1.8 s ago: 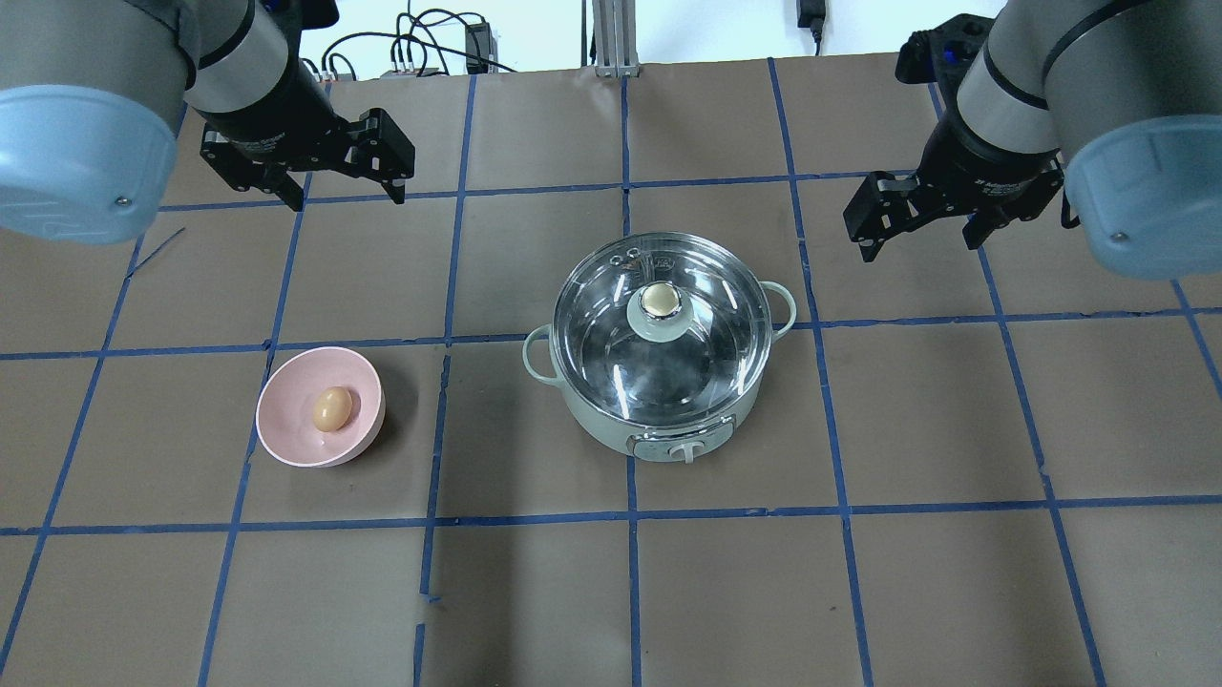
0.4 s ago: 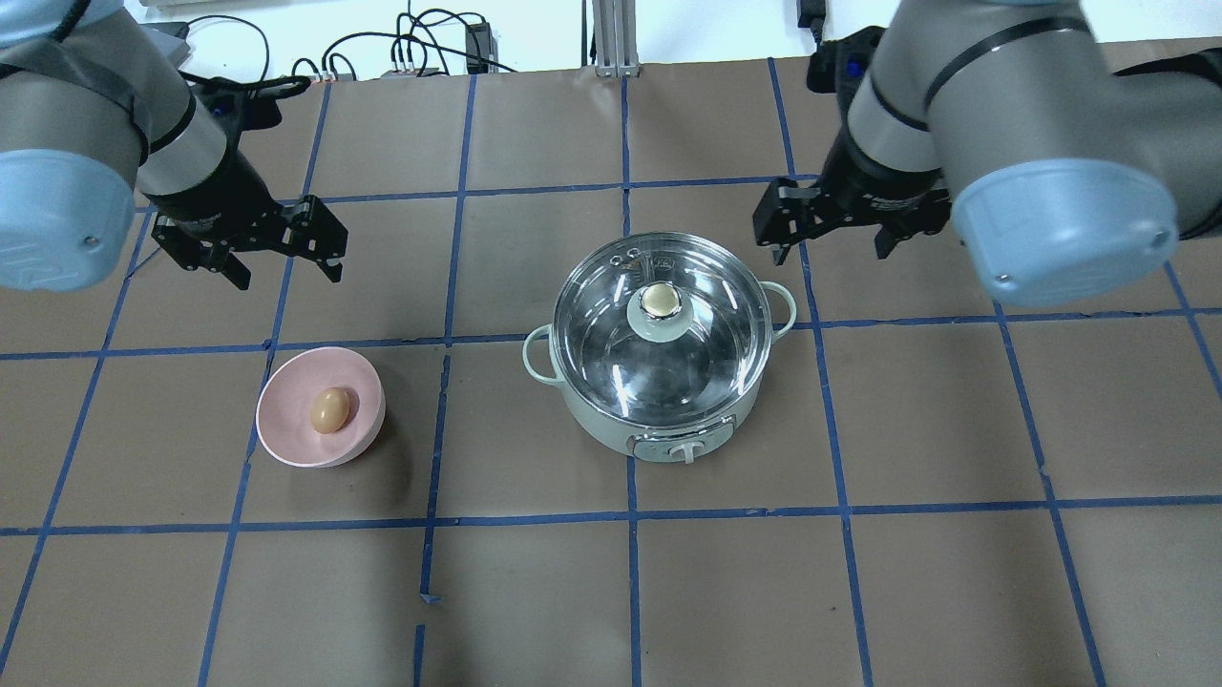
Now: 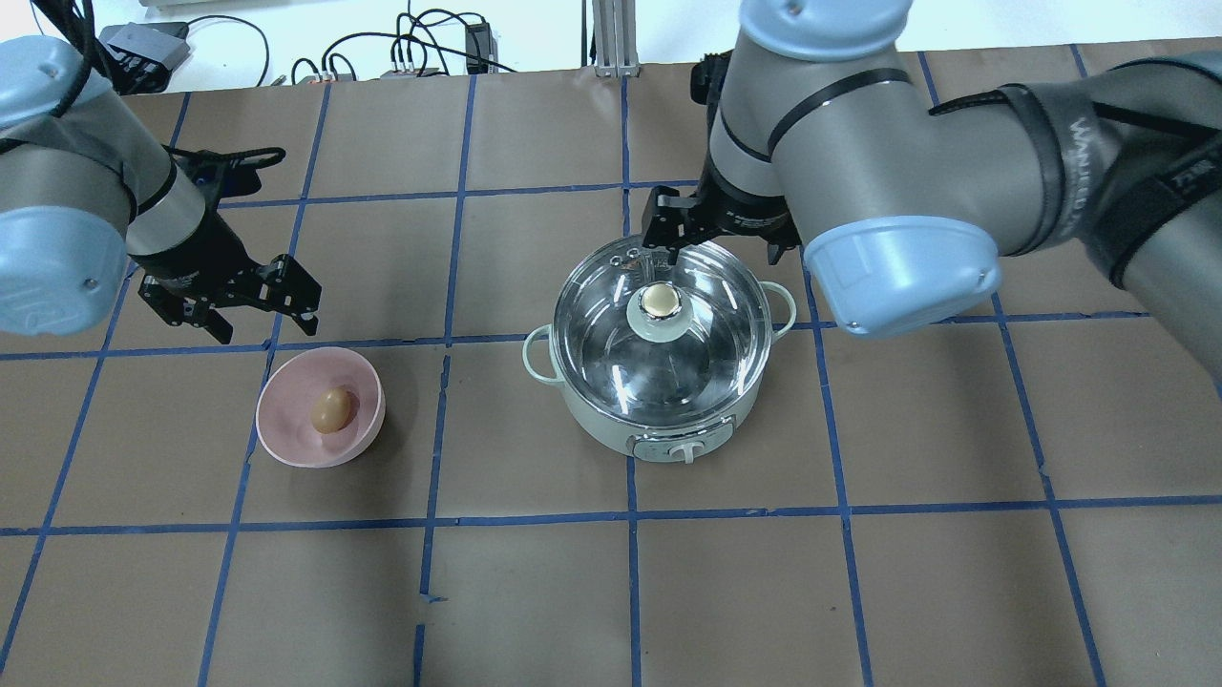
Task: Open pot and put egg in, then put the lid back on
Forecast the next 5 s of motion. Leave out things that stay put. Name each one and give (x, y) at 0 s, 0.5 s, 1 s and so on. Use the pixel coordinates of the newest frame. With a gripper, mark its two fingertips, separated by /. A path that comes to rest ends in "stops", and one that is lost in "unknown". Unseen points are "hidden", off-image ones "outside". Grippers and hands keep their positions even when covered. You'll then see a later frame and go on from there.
brown egg: (332, 408) (332, 408) (332, 408) (332, 408) (332, 408) (332, 408) (331, 409) (332, 410) (332, 409) (328, 382) (320, 336)
glass pot lid with knob: (661, 328) (661, 328) (661, 328) (661, 328) (659, 327) (664, 309) (742, 278) (861, 258) (940, 256) (976, 260) (991, 267)
robot's left gripper: (238, 355)/(313, 346) (273, 395)/(343, 386) (282, 400)/(351, 392) (288, 404)/(356, 396) (293, 409)/(359, 401) (296, 413)/(362, 405) (299, 414)/(362, 407) (318, 415)/(349, 411) (318, 414)/(349, 410) (315, 405)/(346, 401) (303, 338)/(338, 337)
robot's right gripper: (657, 250)/(747, 253) (607, 257)/(691, 264) (621, 290)/(702, 292) (626, 296)/(699, 297) (633, 293)/(683, 293) (640, 275)/(682, 274) (713, 233)/(758, 230) (829, 211)/(878, 204) (922, 212)/(972, 201) (962, 219)/(1011, 209) (963, 223)/(1012, 213)

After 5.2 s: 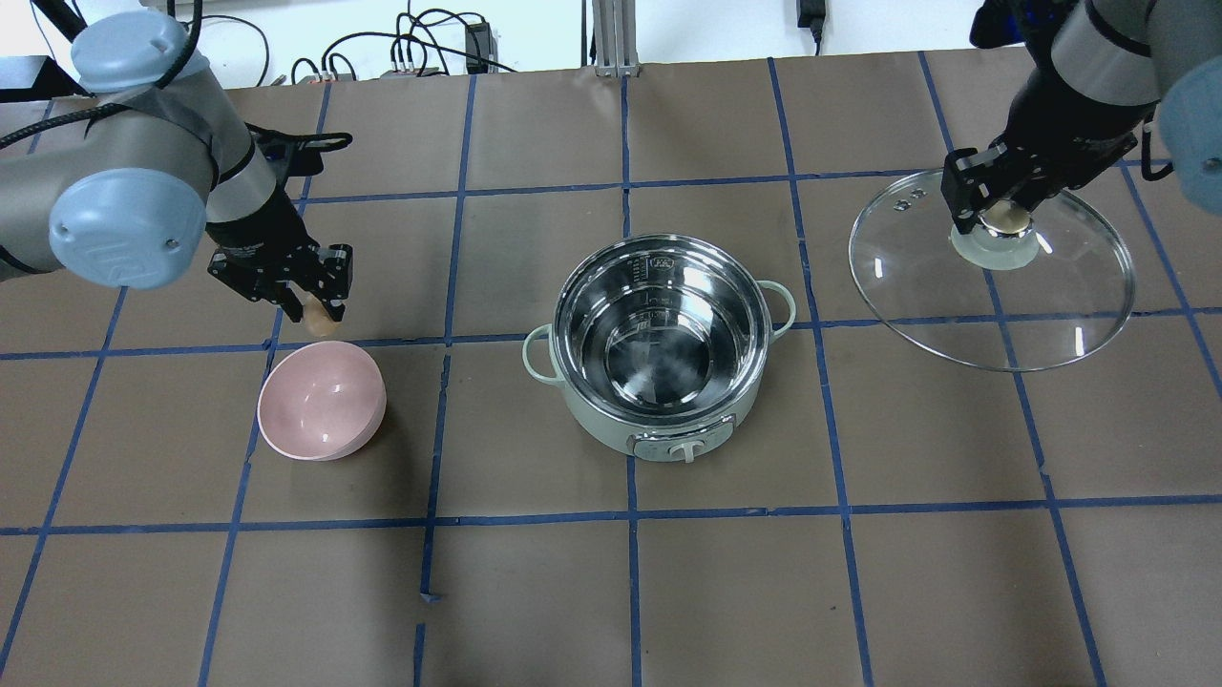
brown egg: (319, 317) (405, 286) (573, 274) (629, 303) (653, 323) (660, 337) (659, 343) (659, 347) (647, 349) (632, 353) (615, 357)
glass pot lid with knob: (991, 267) (991, 269) (991, 279) (984, 301) (977, 308) (976, 291) (976, 285) (976, 284) (974, 283) (877, 298) (762, 316)
robot's left gripper: (303, 318)/(339, 317) (384, 285)/(421, 284) (552, 274)/(589, 273) (617, 311)/(652, 310) (640, 330)/(674, 329) (642, 340)/(676, 339) (641, 347)/(674, 345) (637, 342)/(677, 340) (606, 314)/(684, 309) (478, 276)/(565, 262) (372, 242)/(463, 227)
robot's right gripper: (963, 224)/(1012, 214) (962, 225)/(1011, 215) (961, 236)/(1010, 226) (954, 260)/(1003, 252) (952, 261)/(1003, 258) (953, 243)/(1005, 242) (954, 237)/(1005, 237) (954, 236)/(1005, 235) (953, 235)/(1005, 234) (886, 233)/(937, 237) (705, 261)/(752, 266)

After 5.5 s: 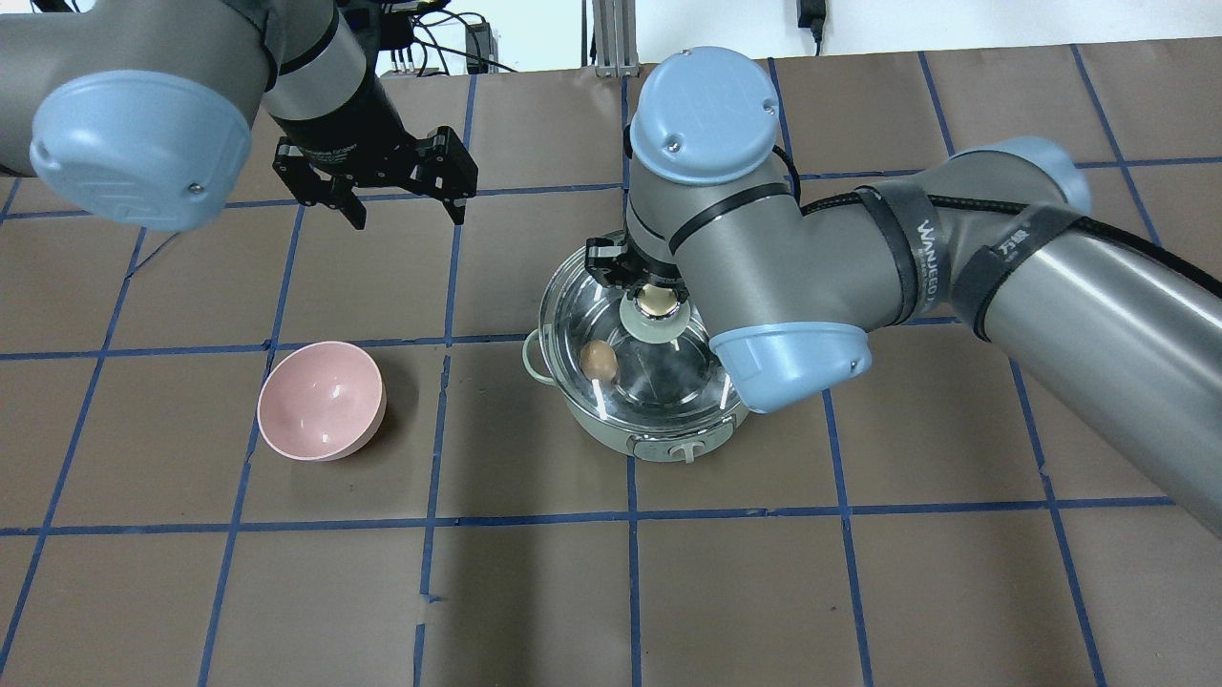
robot's right gripper: (637, 287)/(680, 291) (631, 297)/(673, 301) (633, 301)/(676, 302) (635, 299)/(677, 298) (640, 291)/(681, 289) (639, 290)/(680, 288) (639, 292)/(681, 290) (640, 292)/(682, 290) (631, 289)/(698, 286) (660, 251)/(737, 248) (781, 196)/(875, 199)

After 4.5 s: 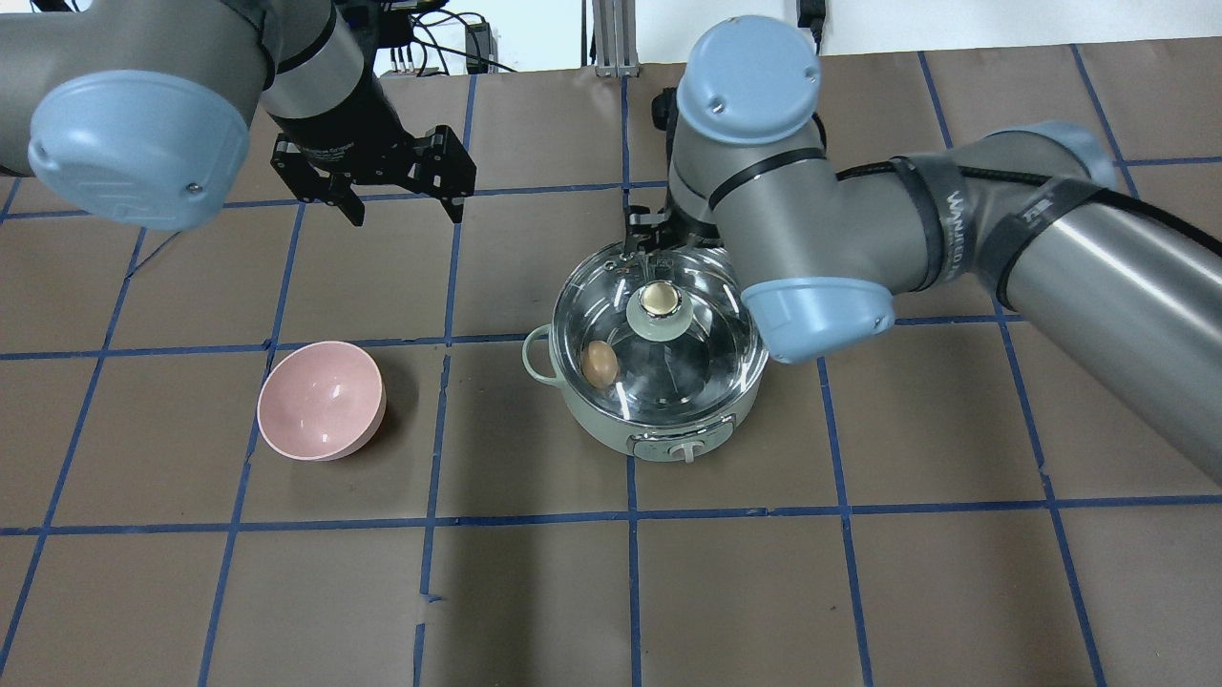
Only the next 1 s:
robot's right gripper: (660, 251)/(737, 248) (781, 196)/(875, 199) (838, 198)/(943, 200)

